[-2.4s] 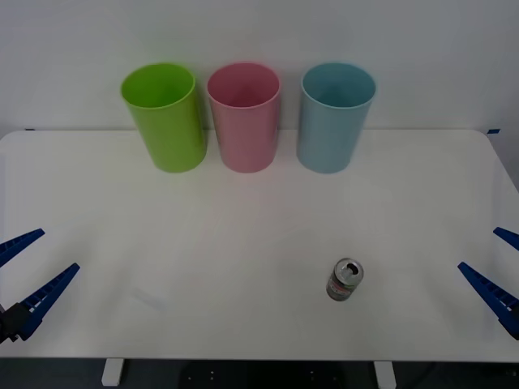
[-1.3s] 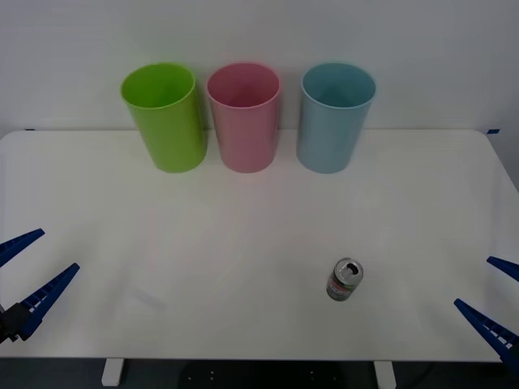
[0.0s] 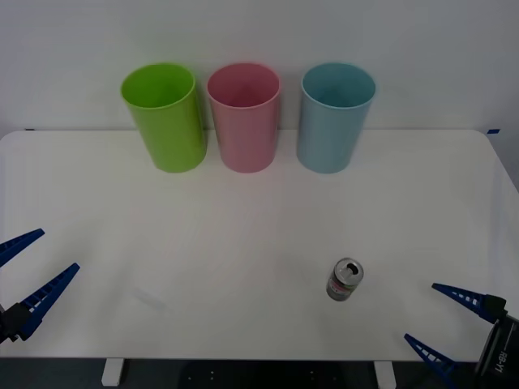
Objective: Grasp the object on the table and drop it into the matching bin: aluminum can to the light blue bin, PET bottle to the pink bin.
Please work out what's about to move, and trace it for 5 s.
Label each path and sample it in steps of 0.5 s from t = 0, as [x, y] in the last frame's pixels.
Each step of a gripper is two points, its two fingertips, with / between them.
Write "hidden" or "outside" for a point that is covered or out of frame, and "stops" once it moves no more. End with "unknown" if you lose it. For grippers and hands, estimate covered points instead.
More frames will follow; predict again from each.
black aluminum can: [345, 280] [345, 280] [345, 280] [345, 280] [345, 280] [345, 280] [344, 279] [346, 272] [358, 249] [371, 225] [378, 187]
robot's right gripper: [411, 335]/[435, 289] [383, 322]/[411, 281] [357, 314]/[386, 275] [334, 303]/[364, 267] [321, 294]/[353, 260] [315, 290]/[347, 257] [327, 276]/[336, 267] [332, 268]/[334, 266] [345, 253]/[348, 252] [359, 224]/[362, 223] [362, 175]/[364, 174]

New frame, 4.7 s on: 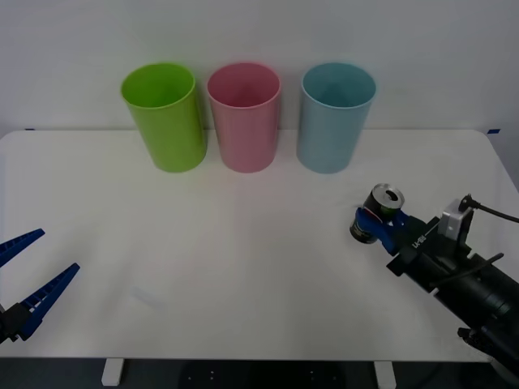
black aluminum can: [376, 214] [382, 163] [390, 109] [390, 66] [381, 44] [363, 41] [352, 46] [348, 51] hidden hidden hidden
robot's right gripper: [362, 203]/[364, 201] [364, 151]/[367, 150] [374, 94]/[377, 93] [376, 50]/[379, 49] [368, 33]/[371, 32] [349, 34]/[352, 33] [343, 35]/[347, 35] [323, 39]/[360, 32] [324, 43]/[366, 34] [329, 64]/[370, 48] [345, 109]/[382, 84]

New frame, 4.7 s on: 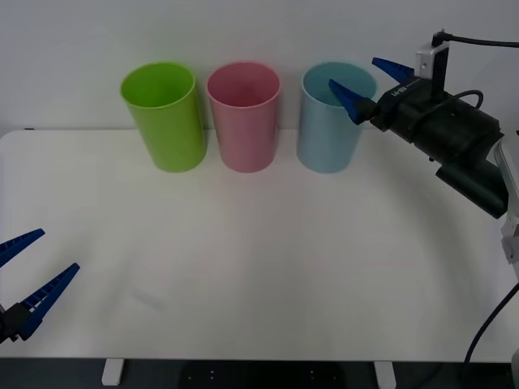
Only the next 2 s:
robot's right gripper: [333, 82]/[372, 63] [357, 140]/[392, 109] [378, 190]/[410, 149] [401, 231]/[435, 189] [414, 252]/[449, 210]

